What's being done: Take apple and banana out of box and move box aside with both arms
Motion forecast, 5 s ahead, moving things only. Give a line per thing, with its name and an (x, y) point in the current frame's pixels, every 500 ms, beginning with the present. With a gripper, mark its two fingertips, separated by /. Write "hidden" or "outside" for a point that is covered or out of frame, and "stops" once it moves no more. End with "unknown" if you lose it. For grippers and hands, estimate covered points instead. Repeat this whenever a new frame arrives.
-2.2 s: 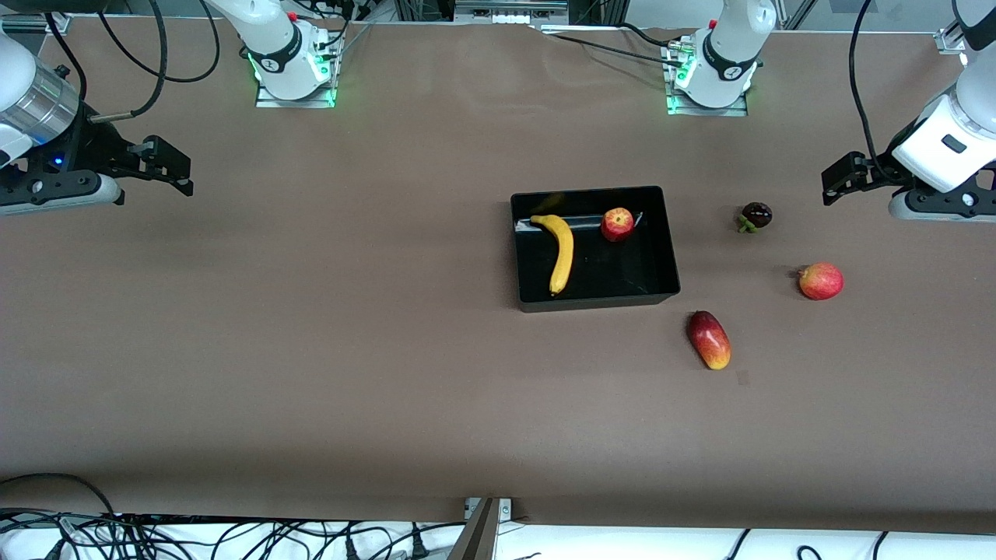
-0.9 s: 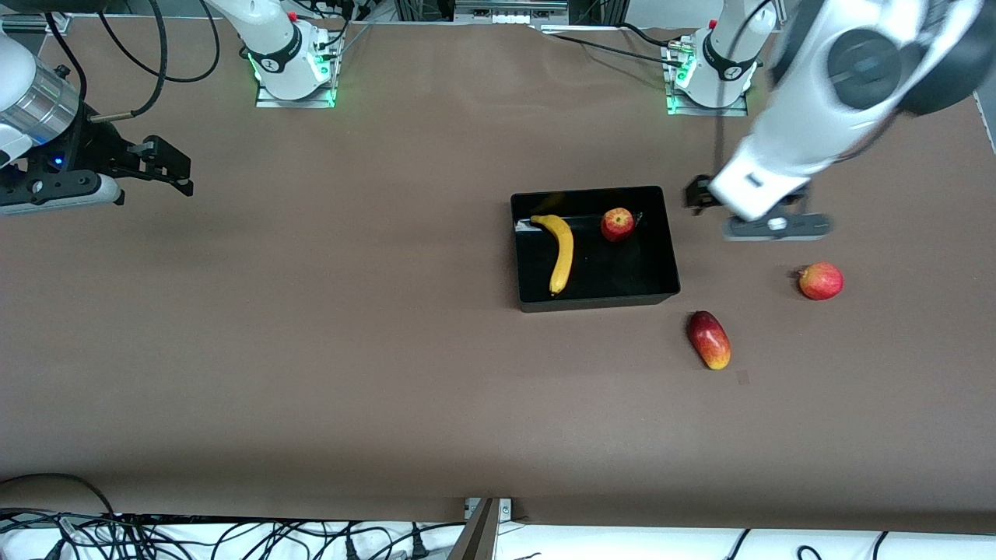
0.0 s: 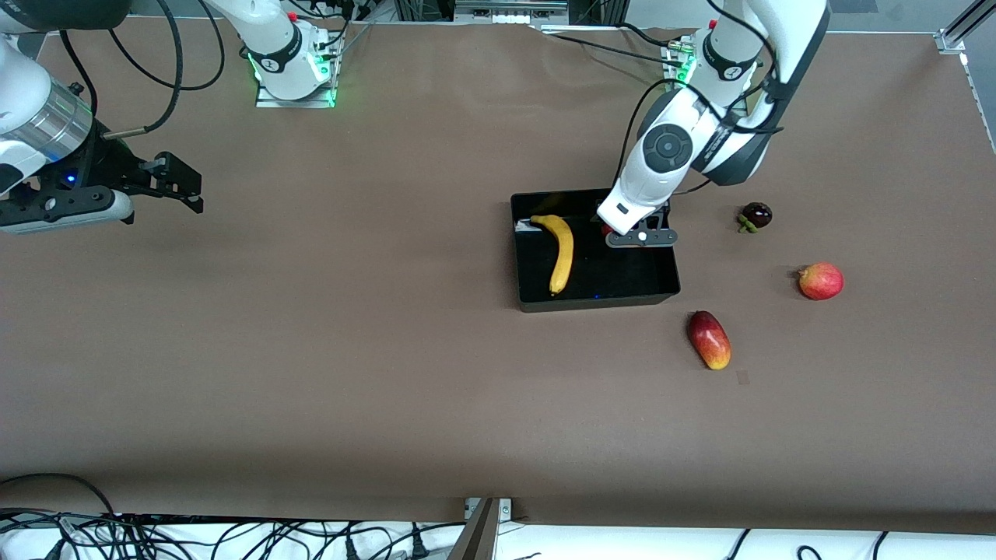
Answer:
small red apple: (618, 224) hidden hidden hidden hidden hidden hidden hidden (702, 232) stops
robot's left gripper: (602, 222)/(642, 221) (597, 222)/(632, 221) (604, 224)/(632, 223) (663, 224)/(696, 227) (701, 228)/(730, 234) (687, 226)/(716, 233) (690, 226)/(730, 236) (648, 227)/(695, 230) (565, 244)/(608, 240) (545, 254)/(583, 251) (556, 253)/(570, 252)

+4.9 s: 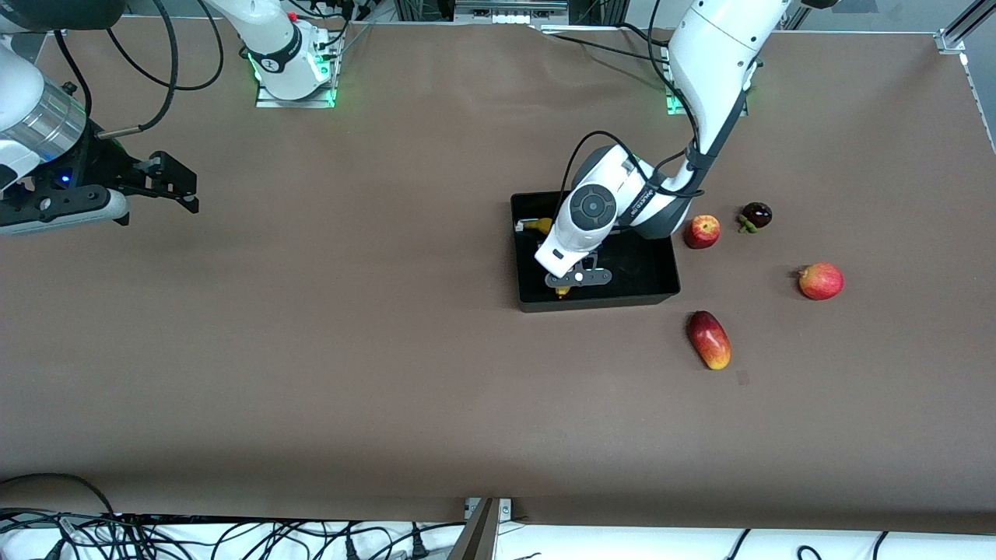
yellow banana: (559, 255) (574, 250) (656, 256) (771, 284) (767, 295) (760, 302) stops
black box: (595, 249) (595, 249) (595, 249) (595, 249) (595, 249) (595, 249) (595, 249) (595, 249) (570, 251) (491, 259) (412, 266)
robot's left gripper: (555, 254)/(571, 253) (574, 248)/(589, 246) (653, 258)/(671, 259) (780, 286)/(798, 289) (768, 297)/(783, 299) (757, 304)/(775, 307) (757, 300)/(802, 307) (802, 255)/(857, 265) (813, 216)/(870, 224) (816, 212)/(874, 219) (819, 213)/(877, 219)
robot's right gripper: (128, 219)/(193, 208) (127, 219)/(193, 208) (131, 222)/(195, 211) (144, 230)/(207, 219) (241, 210)/(298, 192) (379, 224)/(429, 214) (462, 231)/(506, 226) (500, 223)/(540, 219) (502, 230)/(523, 228) (492, 243)/(493, 243) (366, 273)/(368, 273)

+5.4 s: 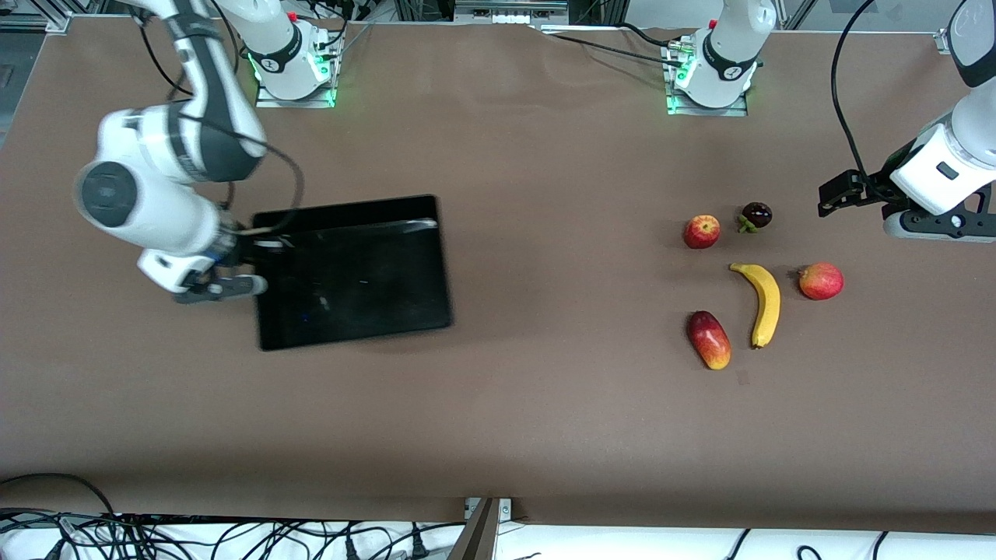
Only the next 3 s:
black box: (352, 272) (298, 264) (306, 266) stops
robot's right gripper: (265, 259)/(266, 259) (222, 250)/(223, 250) (233, 253)/(234, 252) (226, 262)/(244, 260) (187, 254)/(234, 248) (141, 203)/(199, 193) (140, 203)/(201, 193)

